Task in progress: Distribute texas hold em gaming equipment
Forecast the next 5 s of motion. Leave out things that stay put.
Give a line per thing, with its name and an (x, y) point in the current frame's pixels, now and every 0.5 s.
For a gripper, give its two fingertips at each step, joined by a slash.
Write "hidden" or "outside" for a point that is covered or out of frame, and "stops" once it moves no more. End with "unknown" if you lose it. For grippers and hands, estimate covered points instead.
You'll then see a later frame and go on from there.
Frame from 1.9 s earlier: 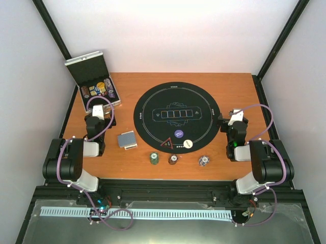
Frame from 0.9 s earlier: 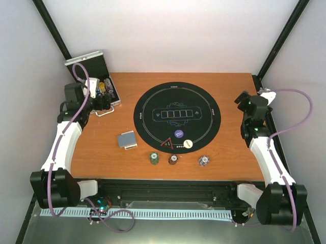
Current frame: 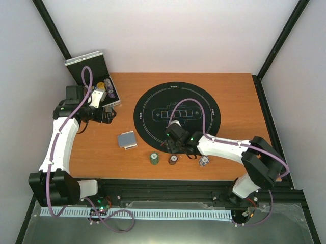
red and black triangular marker: (168, 143) hidden hidden hidden hidden (149, 117) stops
robot's left gripper: (98, 110)/(116, 114) (97, 107)/(115, 110) (97, 104)/(115, 107) (97, 105)/(114, 106) (97, 109)/(115, 110) (97, 111)/(114, 112) (98, 113)/(115, 114) (97, 114)/(114, 116) (96, 114)/(114, 115) (98, 114)/(115, 116) (99, 115)/(115, 117)
robot's right gripper: (168, 143)/(181, 137) (165, 146)/(175, 141) (165, 147)/(175, 142) (167, 146)/(172, 143) (159, 137)/(164, 134) (148, 123)/(152, 120) (157, 125)/(168, 121) (177, 142)/(187, 139) (176, 138)/(184, 136) (178, 123)/(182, 122) (178, 101)/(182, 101)

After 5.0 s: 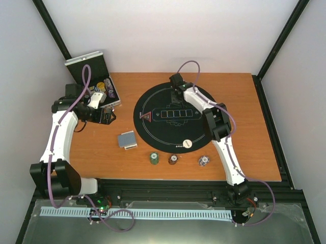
white dealer button: (187, 144) (187, 144) hidden hidden hidden hidden (202, 137) stops
robot's left gripper: (99, 115)/(115, 118) (99, 116)/(116, 118) (99, 117)/(116, 119) (99, 118)/(116, 120) (99, 118)/(116, 121) (99, 117)/(116, 120) (99, 118)/(115, 120) (97, 122)/(114, 125) stops
robot's right gripper: (177, 100)/(182, 99) (178, 105)/(189, 103) (180, 146)/(191, 142) (182, 145)/(191, 143) (187, 142)/(195, 140) (197, 138)/(206, 136) (168, 131)/(181, 127) (148, 157)/(161, 149) (148, 160)/(159, 153) stops

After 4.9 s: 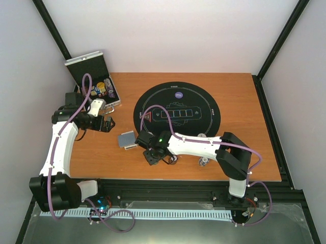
robot's right gripper: (149, 159)/(157, 154) (150, 158)/(157, 154) (149, 151)/(155, 147) (151, 128)/(157, 125) (150, 127)/(157, 124) (149, 127)/(159, 122) (144, 140)/(156, 132) (146, 158)/(157, 150) (150, 159)/(158, 153) stops

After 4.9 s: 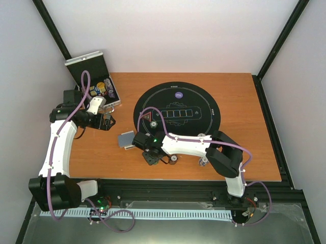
robot's right gripper: (150, 159)/(157, 154) (150, 158)/(157, 153) (152, 145)/(159, 141) (174, 101)/(182, 100) (175, 102)/(182, 101) (174, 99)/(180, 98) (172, 99)/(179, 98) (171, 102)/(180, 100) (172, 98)/(182, 96) (147, 136)/(160, 129) (146, 160)/(158, 152)

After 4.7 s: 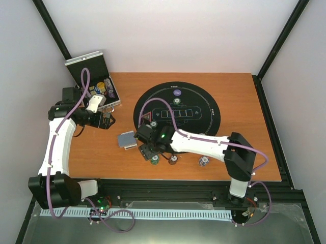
robot's right gripper: (144, 152)/(157, 144) (149, 162)/(160, 155) (150, 160)/(159, 154) (150, 160)/(158, 155) (151, 160)/(158, 156) (152, 154)/(159, 150) (183, 138)/(191, 136) (186, 137)/(193, 136) (184, 136)/(195, 133) (164, 151)/(178, 146) (166, 158)/(178, 153)

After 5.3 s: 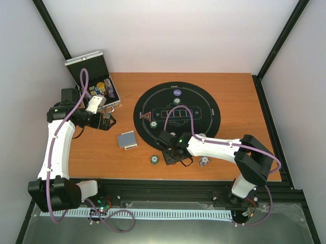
robot's right gripper: (167, 159)/(178, 155) (168, 159)/(176, 156) (169, 158)/(177, 155) (159, 139)/(167, 136) (155, 117)/(162, 115) (152, 117)/(159, 115) (151, 114)/(161, 111) (161, 125)/(174, 121) (168, 158)/(181, 152) (165, 158)/(177, 154) (168, 159)/(176, 156)

